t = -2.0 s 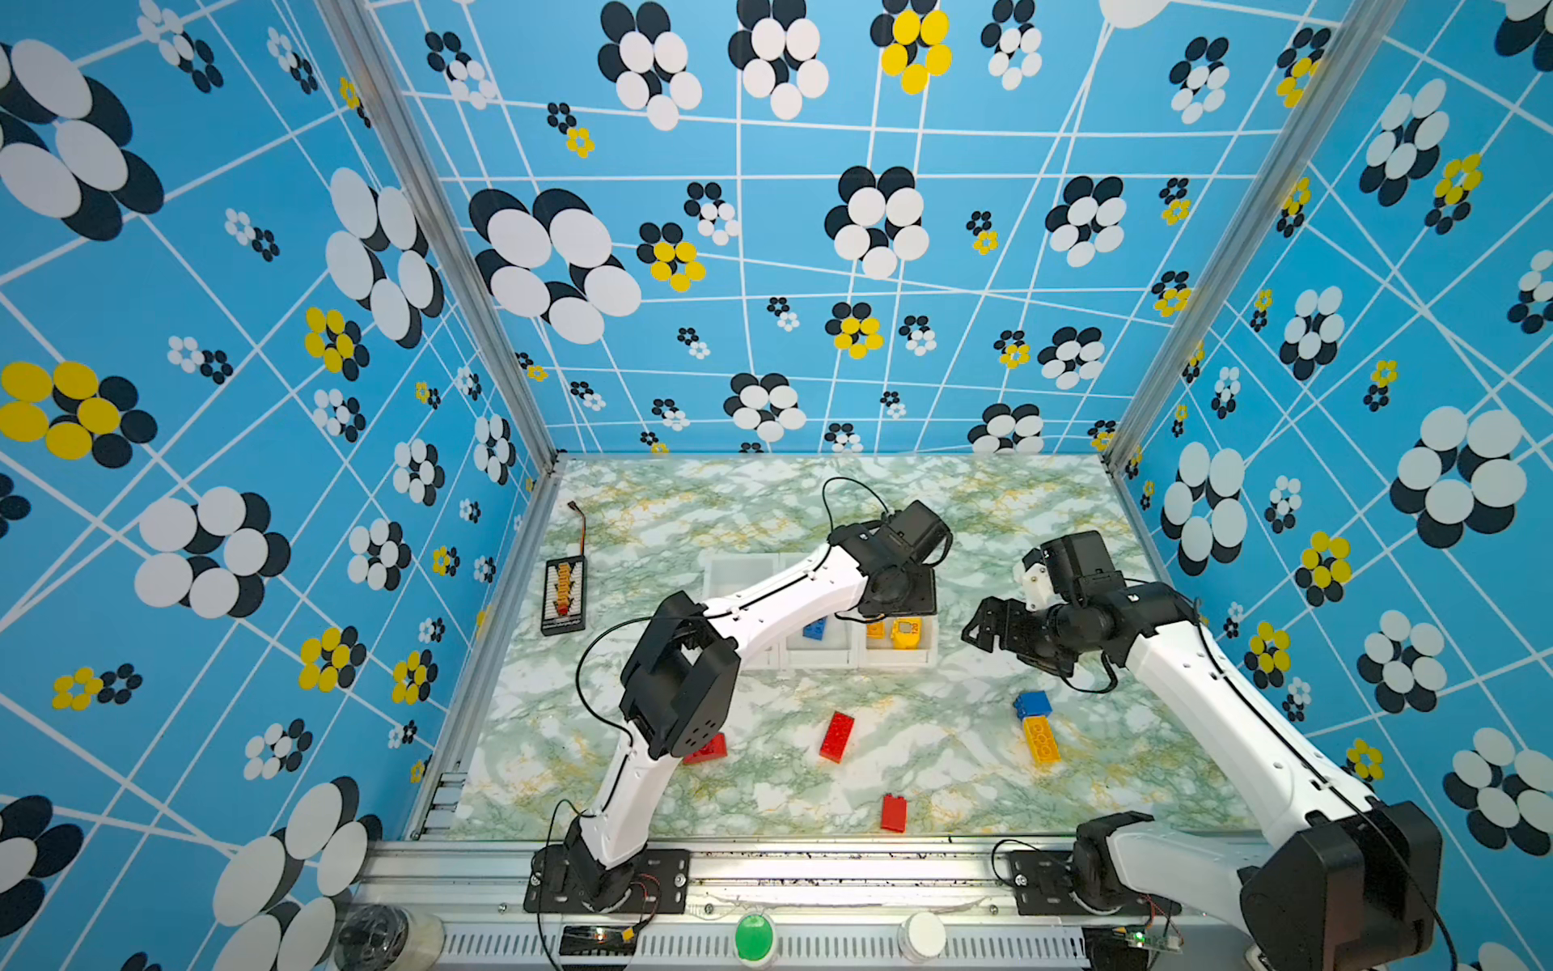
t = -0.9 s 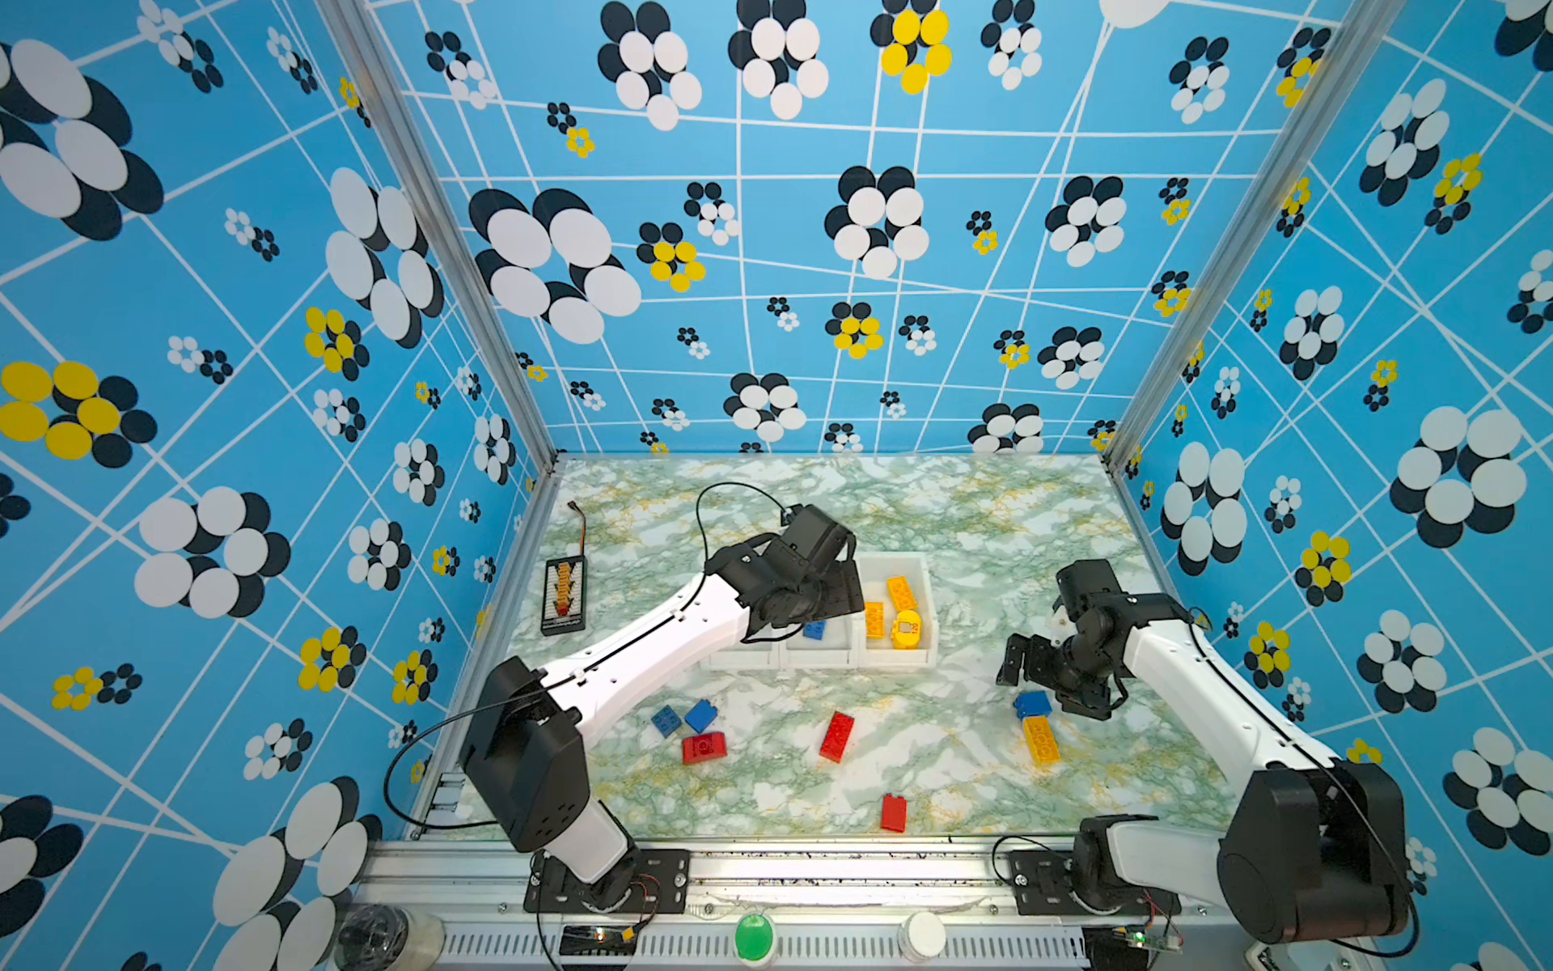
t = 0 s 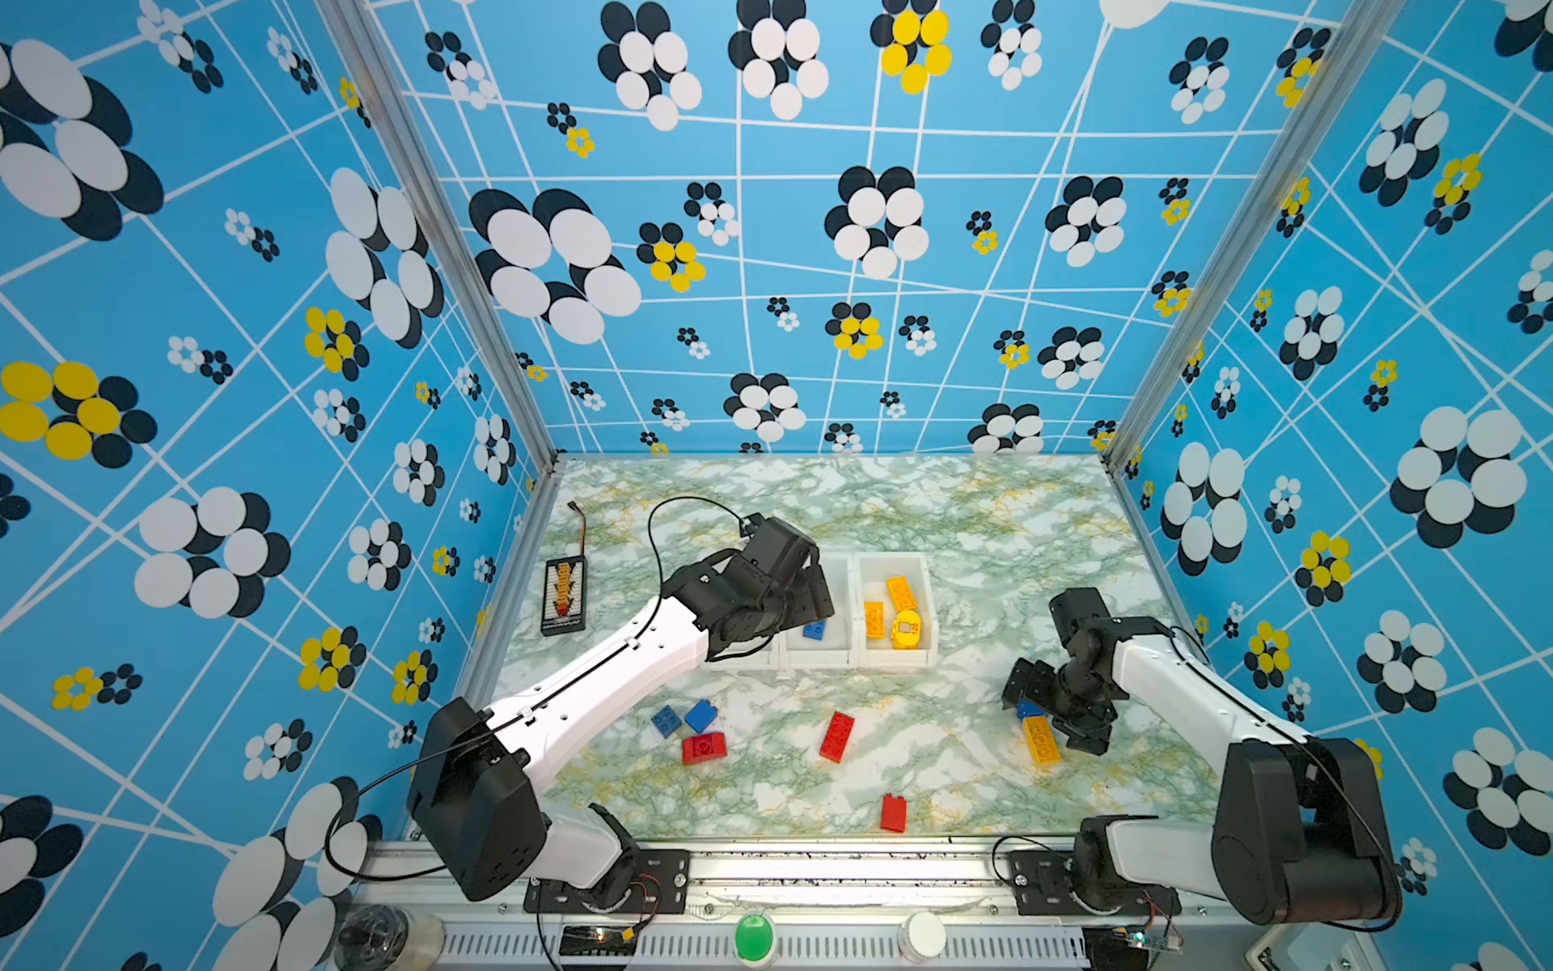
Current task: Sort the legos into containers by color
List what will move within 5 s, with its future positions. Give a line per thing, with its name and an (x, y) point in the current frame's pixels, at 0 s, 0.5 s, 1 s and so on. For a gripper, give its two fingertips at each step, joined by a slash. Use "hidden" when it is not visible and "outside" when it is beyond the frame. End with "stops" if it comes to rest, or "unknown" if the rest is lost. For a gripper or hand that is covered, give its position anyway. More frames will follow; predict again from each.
yellow lego brick: (1041, 740) (1038, 740) (1031, 740) (1018, 738) (1014, 734) (975, 673) (928, 602) (920, 599) (912, 597) stops
robot's left gripper: (769, 611)/(825, 594) (766, 609)/(823, 590) (768, 606)/(824, 587) (767, 606)/(824, 588) (762, 615)/(818, 596) (750, 623)/(807, 602) (729, 635)/(785, 611) (701, 651)/(757, 623) (691, 663)/(749, 634) (684, 676)/(742, 648) (664, 704)/(718, 676)
robot's right gripper: (1006, 707)/(1066, 743) (1001, 708)/(1051, 740) (997, 717)/(1040, 741) (1002, 728)/(1025, 739) (1002, 729)/(1021, 737) (982, 659)/(1001, 666) (909, 589)/(927, 591) (887, 592)/(903, 592) (879, 586)/(910, 585) (885, 580)/(919, 579) (902, 601)/(940, 601)

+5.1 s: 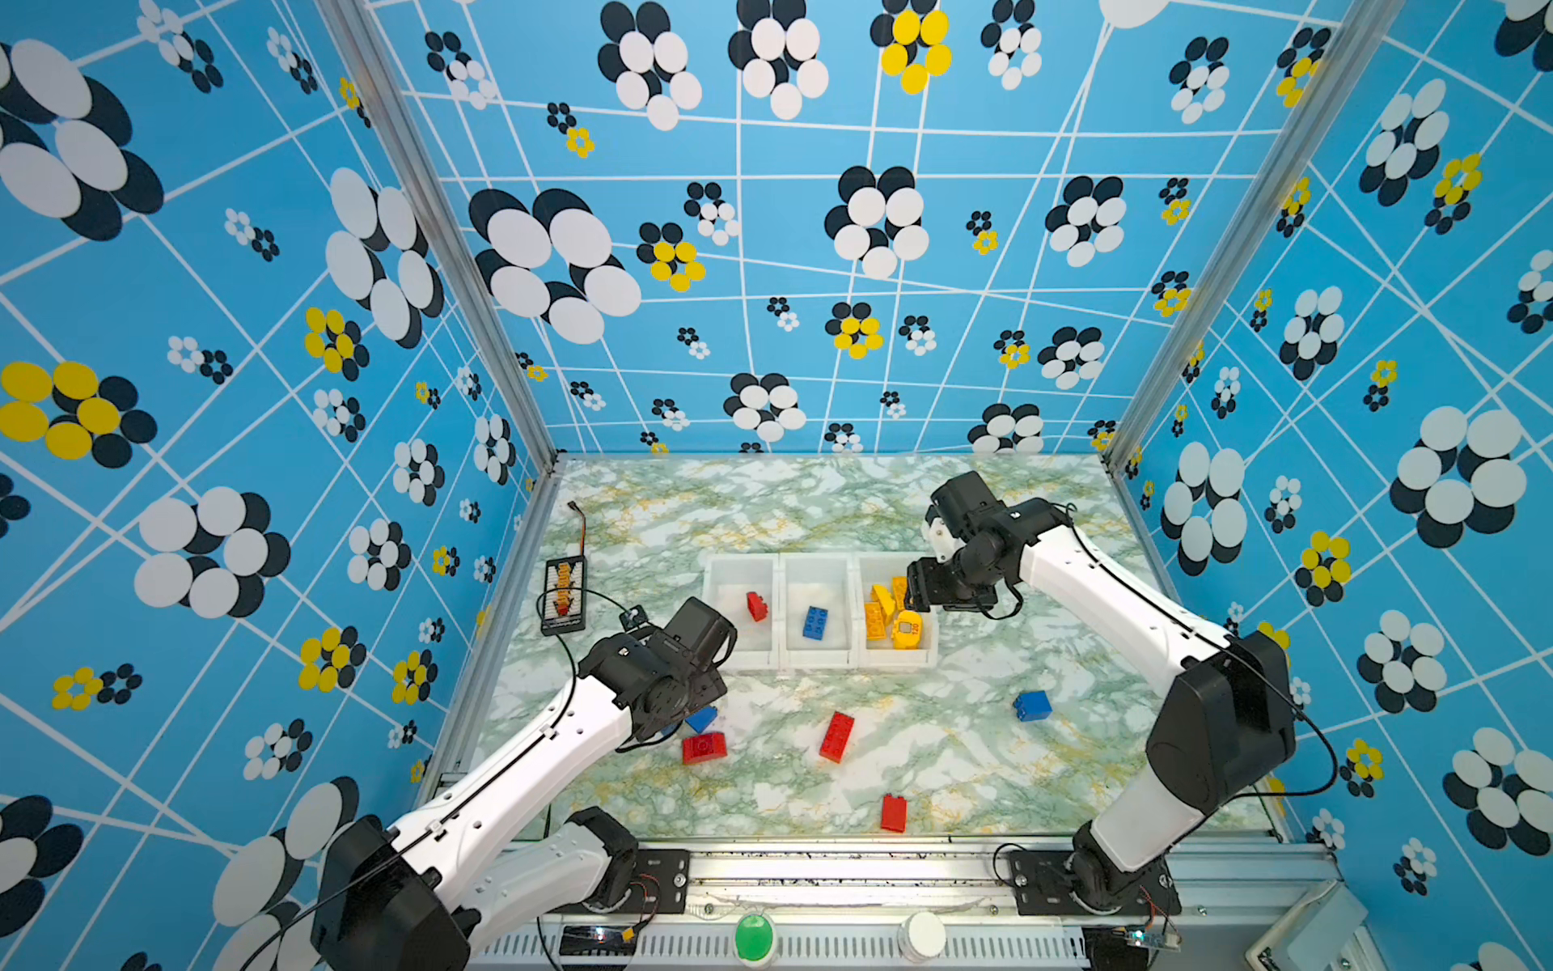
robot's left gripper: (655, 711)/(704, 682) (643, 732)/(682, 705) (648, 726)/(681, 704) (657, 725)/(676, 713) (664, 695)/(684, 683) (727, 625)/(748, 617) (793, 589)/(812, 584) (820, 586)/(839, 582) (815, 587)/(847, 581) (807, 582)/(848, 574) (789, 592)/(838, 583)
robot's right gripper: (906, 605)/(945, 605) (917, 623)/(963, 624) (922, 628)/(968, 629) (924, 630)/(970, 632) (929, 642)/(978, 646) (936, 644)/(987, 651) (945, 647)/(996, 657) (956, 651)/(1007, 663) (966, 660)/(1020, 674) (987, 675)/(1047, 694) (1002, 689)/(1066, 712)

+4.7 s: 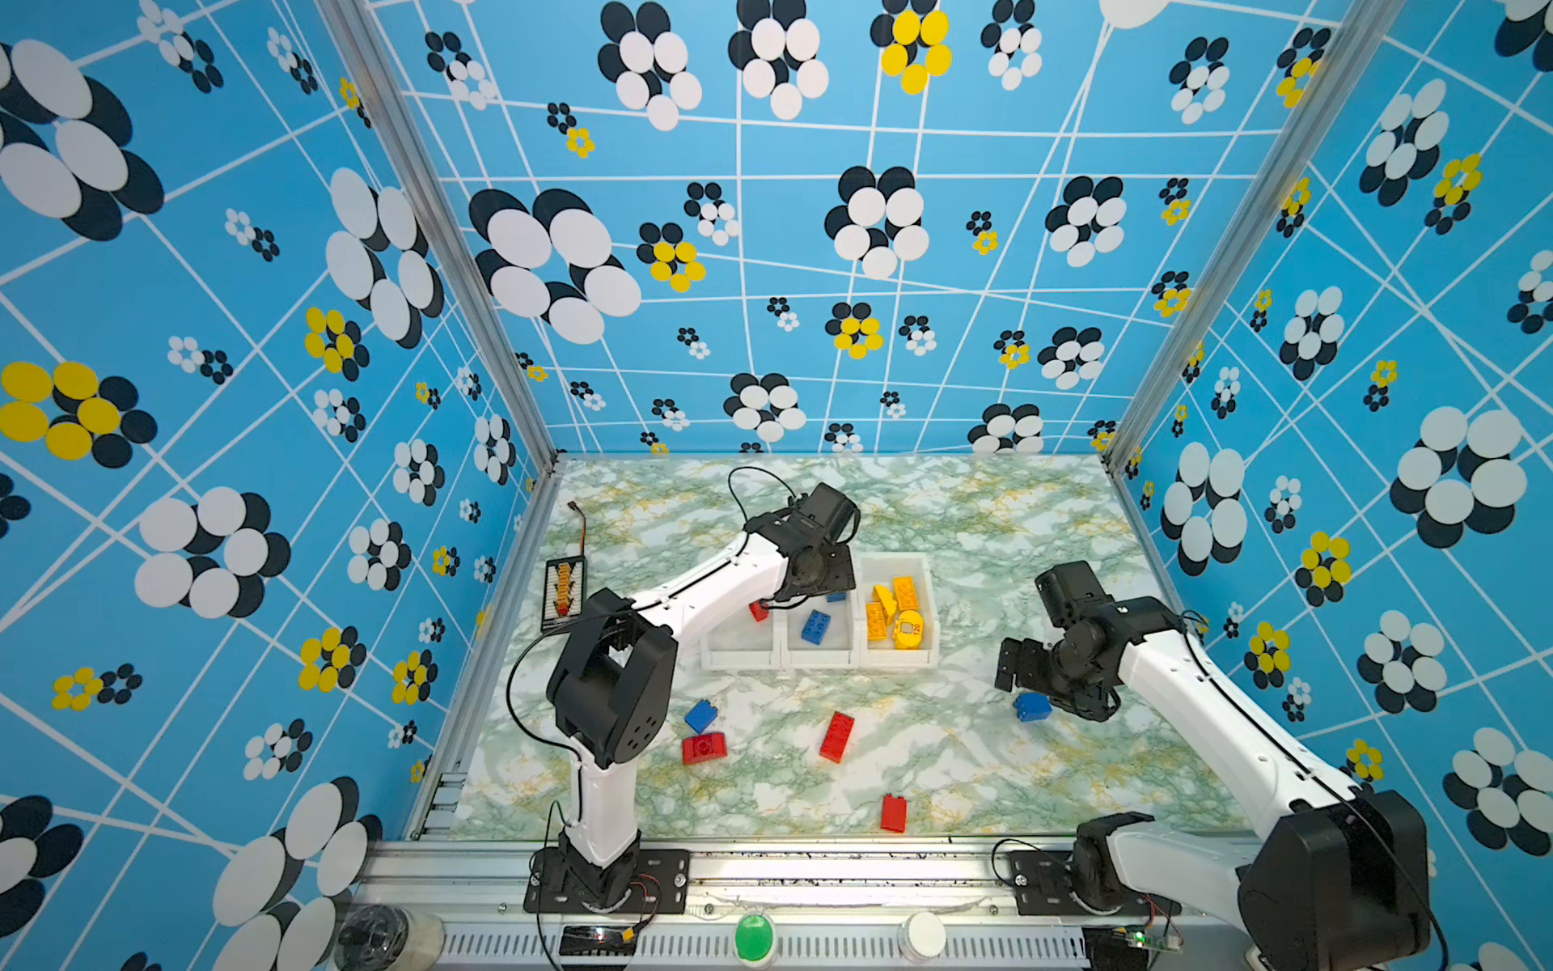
blue lego brick: (1031, 706) (1031, 706) (1031, 706) (1030, 706) (1024, 706) (1009, 683) (953, 642) (867, 608) hidden hidden (806, 587)
robot's left gripper: (799, 585)/(844, 577) (787, 593)/(837, 583) (779, 599)/(831, 588) (776, 602)/(828, 590) (770, 604)/(823, 591) (758, 613)/(811, 597) (733, 625)/(787, 606) (709, 644)/(763, 622) (695, 653)/(749, 629) stops
robot's right gripper: (998, 684)/(1062, 706) (1003, 691)/(1067, 715) (997, 694)/(1058, 714) (997, 696)/(1049, 712) (1004, 703)/(1036, 712) (1003, 688)/(1030, 695) (936, 630)/(962, 631) (846, 608)/(870, 603) (806, 593)/(829, 587) (800, 608)/(832, 599) (798, 604)/(833, 594)

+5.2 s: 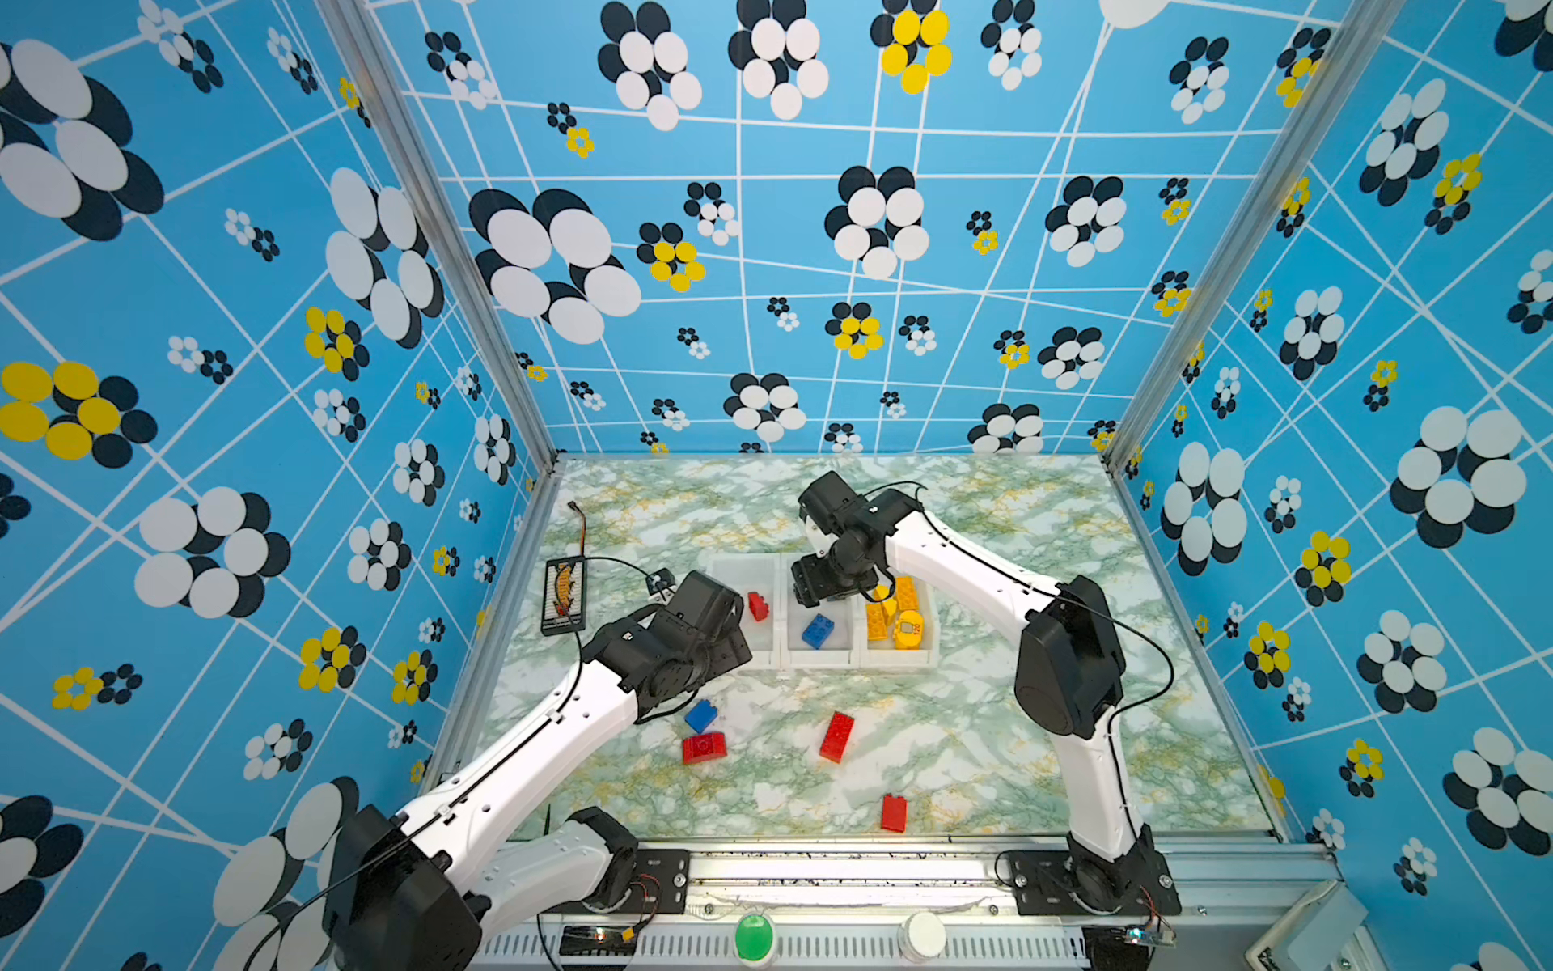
blue lego brick: (701, 716) (701, 716) (701, 716) hidden hidden hidden hidden hidden hidden hidden (815, 597)
robot's left gripper: (682, 668)/(736, 641) (672, 696)/(724, 664) (671, 727)/(713, 692) (684, 726)/(719, 695) (690, 727)/(720, 701) (698, 719)/(717, 702) (689, 710)/(709, 693) (715, 671)/(736, 655) (774, 606)/(796, 595) (810, 593)/(832, 586) (799, 594)/(833, 584)
robot's right gripper: (799, 599)/(837, 588) (818, 599)/(860, 587) (853, 627)/(900, 614) (864, 624)/(912, 612) (872, 625)/(921, 614) (876, 631)/(926, 621) (886, 632)/(936, 625) (893, 628)/(943, 622) (910, 630)/(962, 627) (931, 640)/(985, 640) (937, 645)/(993, 648)

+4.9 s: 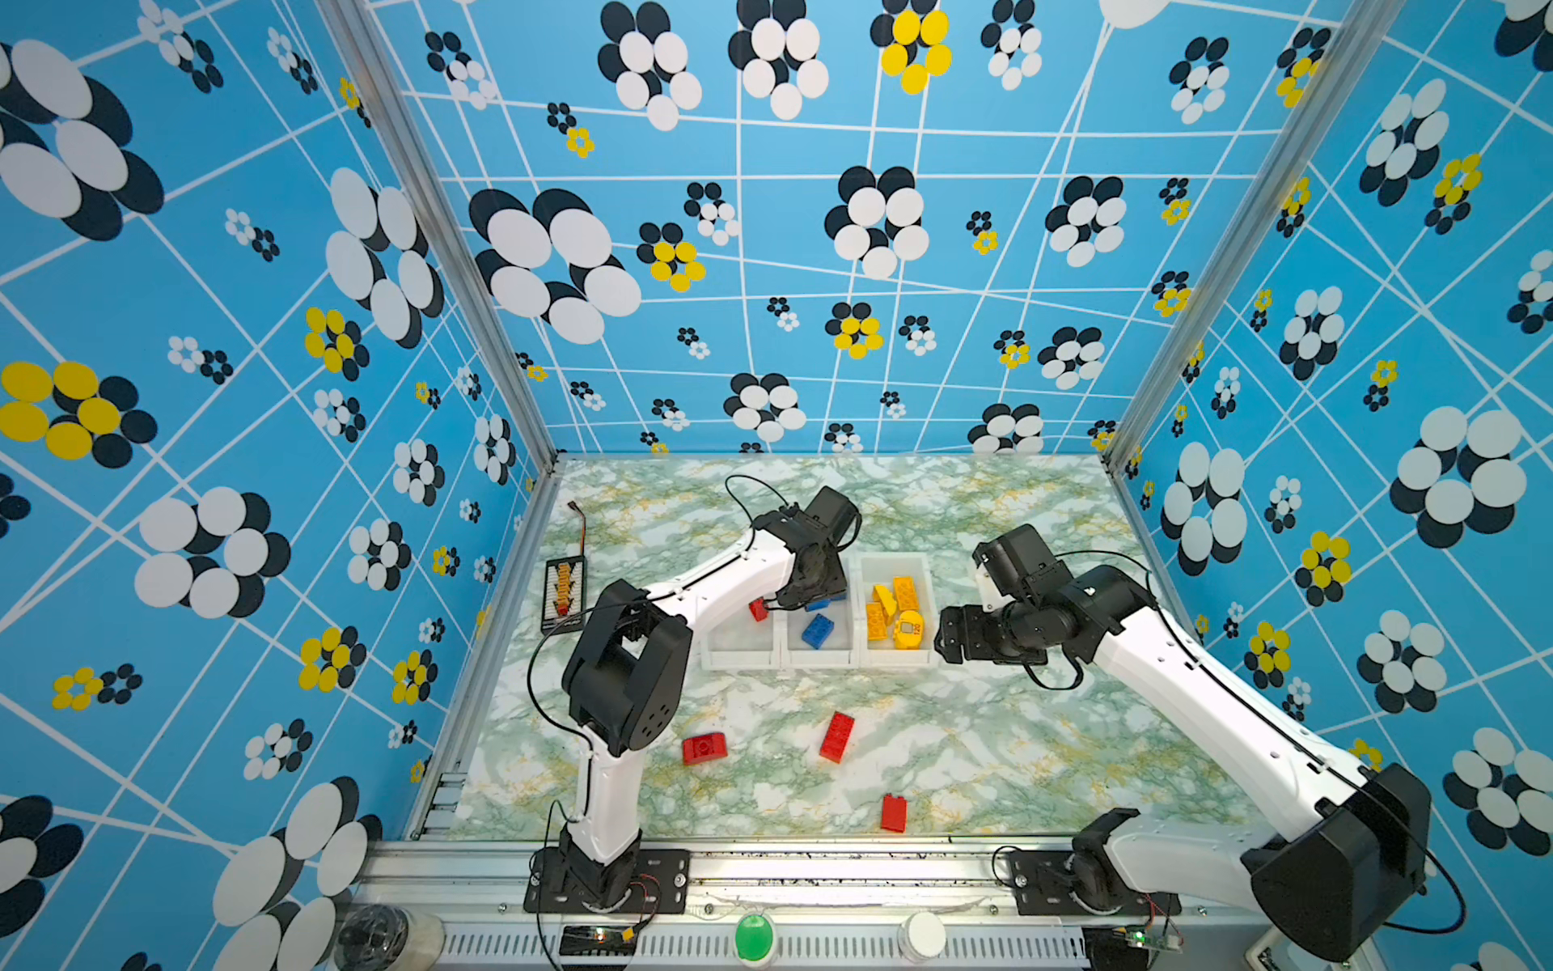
long red lego brick: (837, 736) (837, 736) (837, 736) (837, 736) (837, 736) (837, 736) (833, 732) (826, 711) (806, 677) (774, 629) (746, 616)
robot's left gripper: (801, 594)/(831, 585) (792, 595)/(835, 582) (779, 601)/(826, 586) (746, 612)/(797, 592) (698, 627)/(749, 601) (692, 625)/(744, 600) (685, 634)/(736, 608) (682, 645)/(733, 619) (679, 648)/(730, 620) (669, 662)/(720, 632) (648, 683)/(699, 649)
robot's right gripper: (937, 645)/(992, 647) (938, 651)/(994, 654) (921, 678)/(975, 675) (869, 716)/(921, 703) (829, 735)/(884, 727) (811, 730)/(862, 728) (820, 730)/(849, 730) (823, 723)/(843, 721) (792, 666)/(812, 663) (758, 615)/(778, 611) (727, 602)/(745, 597)

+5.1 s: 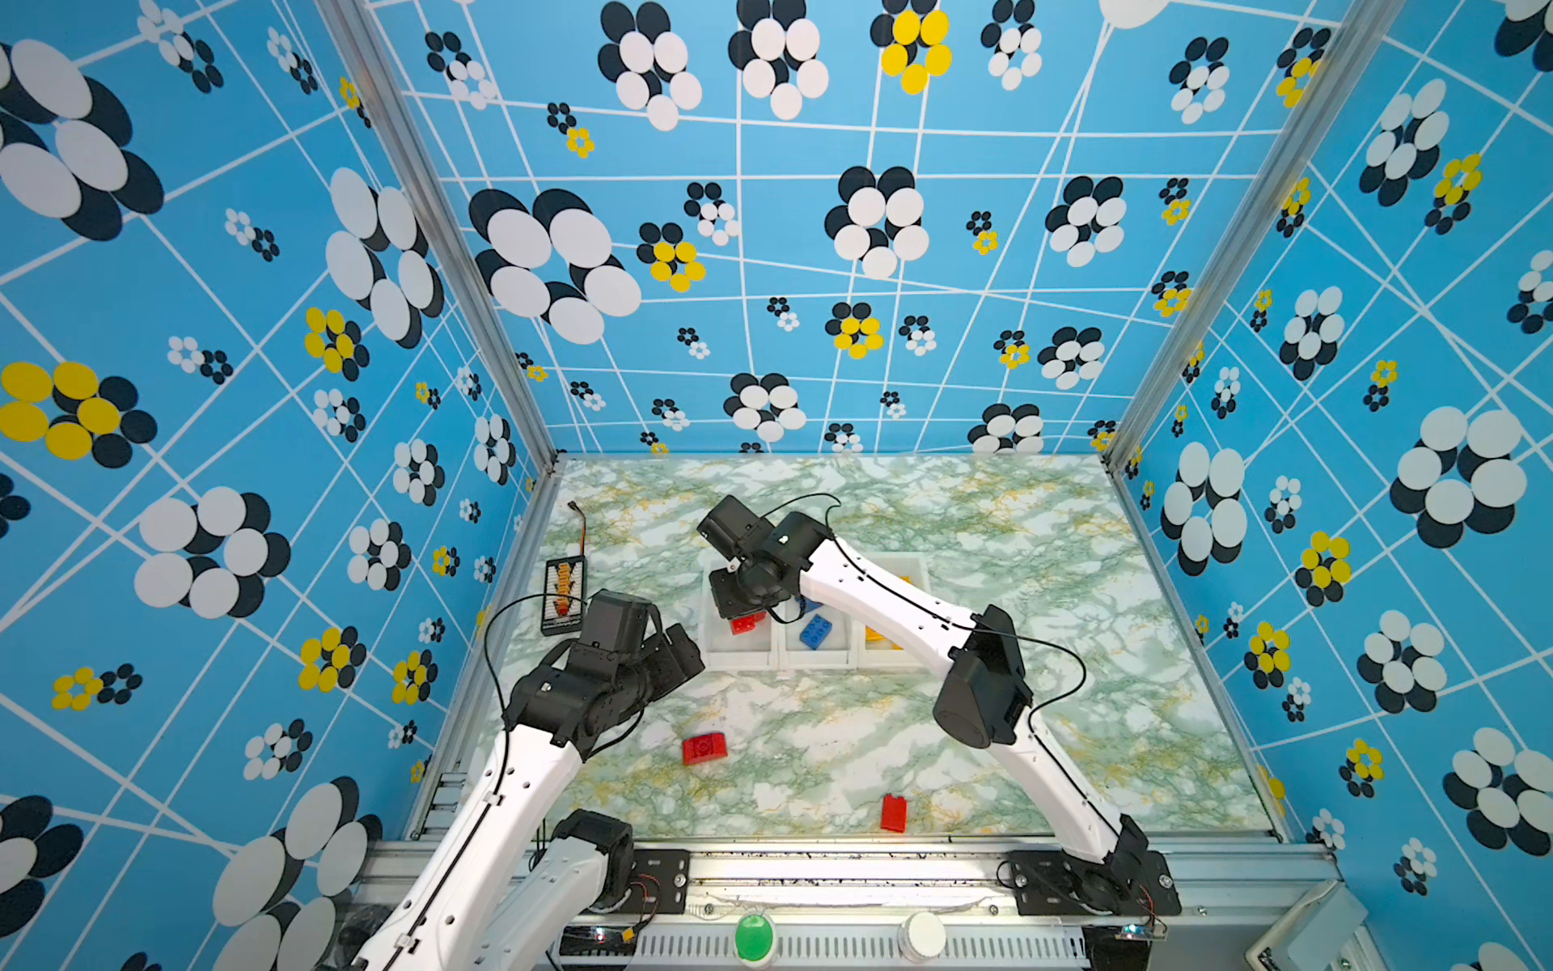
robot's left gripper: (645, 684)/(697, 650) (639, 700)/(691, 665) (639, 709)/(692, 673) (639, 720)/(695, 686) (654, 747)/(713, 712) (677, 771)/(718, 714) (690, 772)/(712, 711) (699, 767)/(716, 714) (706, 764)/(717, 727) (709, 757)/(716, 735) (709, 686)/(721, 665)
robot's right gripper: (724, 603)/(742, 598) (721, 610)/(749, 602) (715, 608)/(752, 597) (726, 598)/(775, 581) (802, 633)/(854, 619) (868, 649)/(921, 645) (890, 657)/(943, 658) (897, 658)/(950, 662) stops

